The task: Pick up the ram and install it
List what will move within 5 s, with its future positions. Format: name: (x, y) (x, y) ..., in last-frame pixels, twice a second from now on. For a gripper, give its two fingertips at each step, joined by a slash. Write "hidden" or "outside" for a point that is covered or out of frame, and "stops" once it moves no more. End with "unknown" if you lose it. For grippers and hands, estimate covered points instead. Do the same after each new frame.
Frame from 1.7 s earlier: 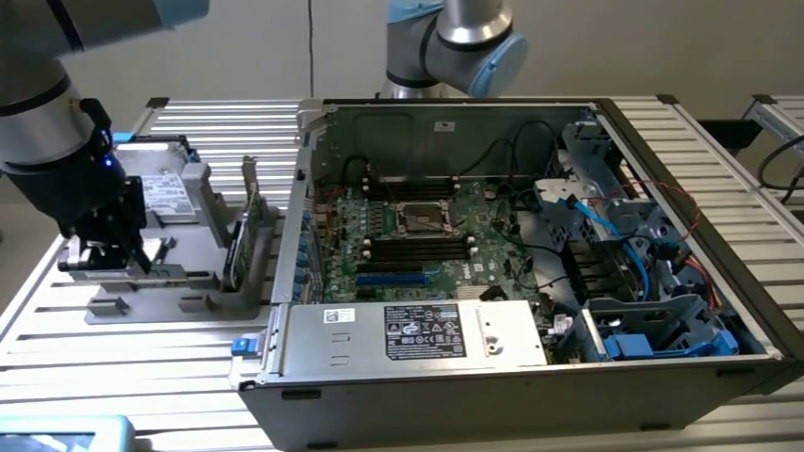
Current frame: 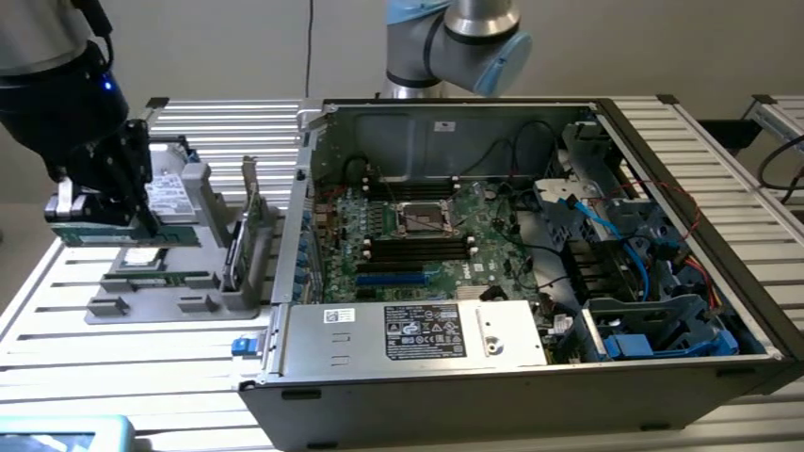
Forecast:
green RAM stick: (126, 235) (133, 226) (145, 208) (160, 194) (178, 183) (207, 182) (235, 182) (262, 180) (289, 175) (314, 172) (337, 169)
gripper: (145, 234)/(144, 236) (155, 220)/(154, 223) (167, 205)/(165, 207) (182, 188)/(181, 190) (203, 179)/(202, 182) (230, 178)/(229, 181) (256, 177)/(256, 180) (283, 177)/(283, 179) (311, 173)/(310, 175) (335, 167)/(334, 169) (358, 163)/(358, 165)

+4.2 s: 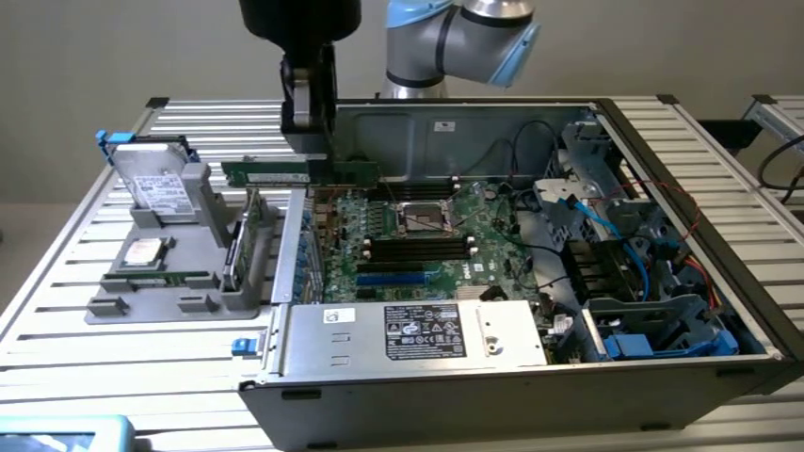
green RAM stick: (300, 173) (323, 170) (346, 168) (369, 165) (392, 162) (408, 158) (421, 154) (428, 150) (431, 147) (431, 150) (431, 154)
gripper: (321, 170)/(320, 172) (344, 165)/(344, 168) (367, 162)/(367, 164) (390, 160)/(390, 162) (411, 157)/(412, 160) (428, 154)/(428, 156) (440, 149)/(441, 151) (447, 144)/(448, 146) (449, 143)/(449, 145) (448, 146)/(448, 147) (448, 150)/(448, 152)

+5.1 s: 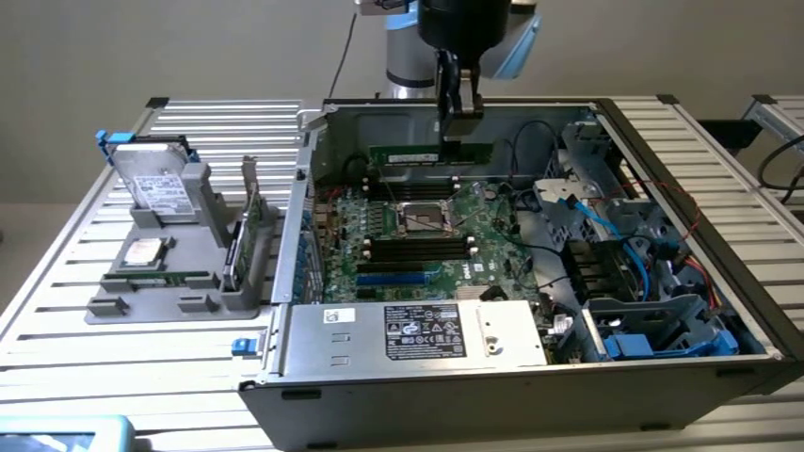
green RAM stick: (431, 154) (430, 159) (429, 164) (428, 167) (427, 171) (426, 176) (426, 181) (425, 186) (425, 191) (425, 194) (424, 198)
gripper: (448, 151)/(448, 152) (447, 155)/(447, 157) (446, 159)/(447, 161) (445, 165)/(445, 166) (444, 168)/(444, 169) (442, 170)/(442, 172) (441, 176)/(442, 178) (440, 182)/(441, 184) (440, 187)/(440, 188) (440, 191)/(440, 192) (439, 195)/(440, 197)

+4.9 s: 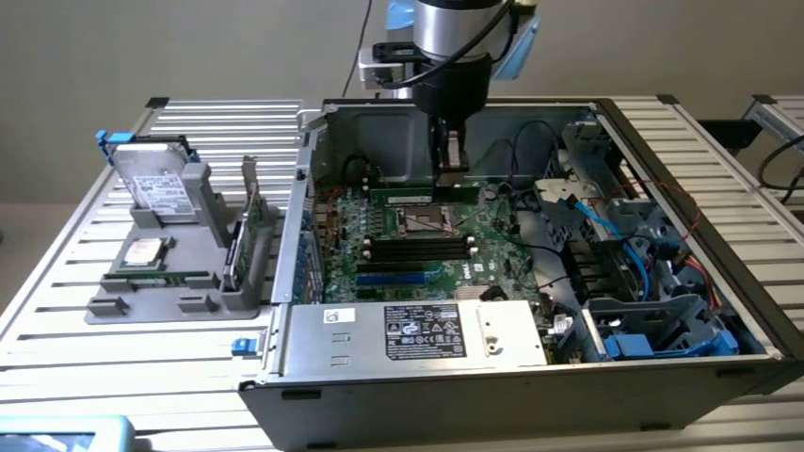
green RAM stick: (425, 197) (424, 202) (423, 207) (423, 212) (422, 216) (422, 220) (422, 223) (422, 225) stops
gripper: (439, 194)/(440, 195) (439, 199)/(439, 201) (438, 205)/(438, 206) (437, 210)/(437, 212) (436, 215)/(437, 216) (435, 218)/(436, 219) (436, 220)/(436, 222) (436, 223)/(436, 225) stops

